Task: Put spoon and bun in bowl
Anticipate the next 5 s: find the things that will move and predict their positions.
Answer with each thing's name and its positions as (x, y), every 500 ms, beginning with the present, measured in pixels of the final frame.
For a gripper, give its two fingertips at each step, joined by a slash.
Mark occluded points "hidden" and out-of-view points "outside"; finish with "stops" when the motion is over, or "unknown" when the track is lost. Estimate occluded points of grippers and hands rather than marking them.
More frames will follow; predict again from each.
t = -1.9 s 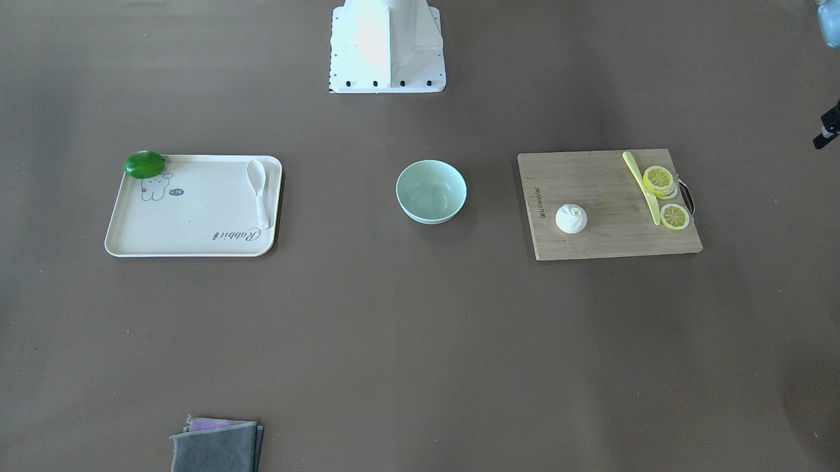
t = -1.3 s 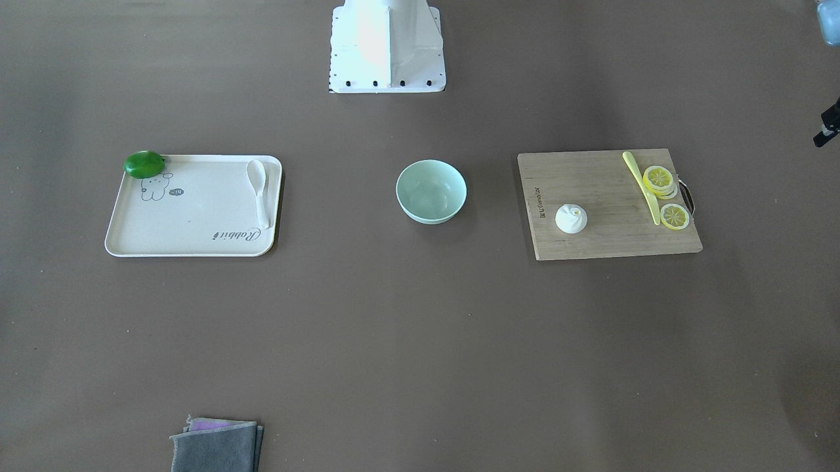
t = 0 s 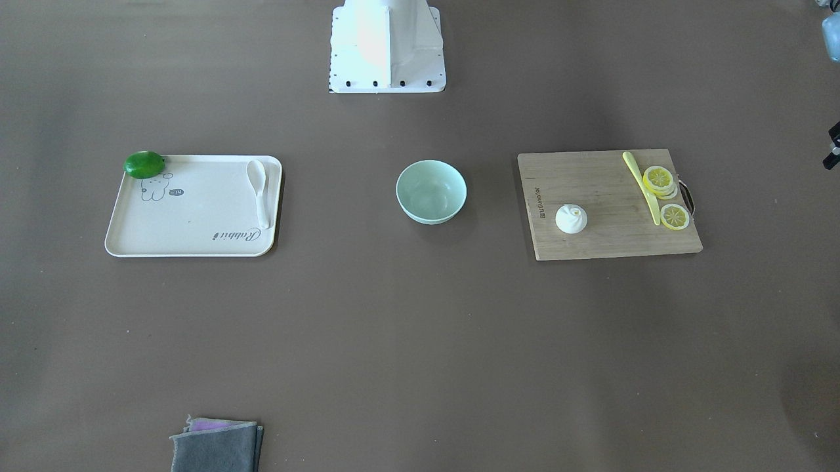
robot's left gripper: outside/(828, 166) outside/(811, 171) (799, 196)/(753, 173) (788, 198)/(743, 175) stops
robot's right gripper: outside (20, 188)/outside (148, 203)/(99, 211) (253, 198)/(208, 202) (276, 185)/(242, 190) (263, 196)/(243, 201) (271, 200)/(252, 203) stops

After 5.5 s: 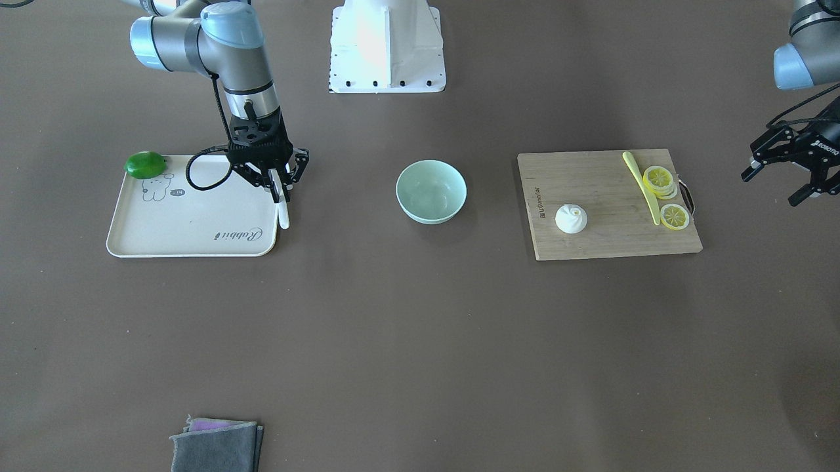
white spoon: (280, 194) (328, 195) (376, 196) (411, 197) (416, 197) stops
white bun: (571, 218) (571, 218) (571, 218) (571, 218) (571, 218) (571, 218) (571, 218) (571, 218) (571, 218) (566, 216) (515, 206)
robot's left gripper: (789, 202)/(744, 179) (788, 202)/(744, 179) (788, 203)/(743, 180) (783, 203)/(739, 180) (781, 204)/(737, 181) (780, 204)/(736, 180) (732, 210)/(691, 186) (647, 228)/(607, 204) (602, 230)/(564, 206) (581, 228)/(550, 209) (544, 218)/(533, 211)
robot's right gripper: (287, 201)/(278, 202) (342, 190)/(334, 188) (393, 191)/(386, 188) (415, 200)/(409, 196) (419, 193)/(412, 190) (424, 196)/(392, 182) (380, 189)/(333, 176) (276, 195)/(221, 195) (232, 200)/(177, 207) stops

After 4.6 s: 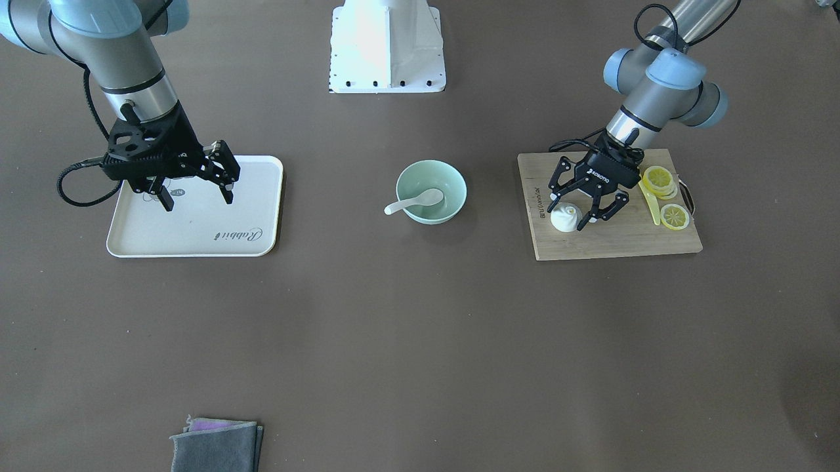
white bun: (566, 216) (508, 204) (456, 194) (450, 190) (444, 186) stops
robot's left gripper: (578, 227)/(550, 210) (536, 217)/(526, 211) (456, 197)/(449, 191) (434, 190)/(422, 182) (469, 203)/(433, 179) (609, 232)/(570, 210) (774, 222)/(728, 199) outside outside outside outside
robot's right gripper: (230, 202)/(175, 209) (230, 202)/(176, 209) (231, 203)/(176, 209) (233, 204)/(178, 210) (228, 206)/(173, 213) (151, 214)/(90, 223) outside outside outside outside outside

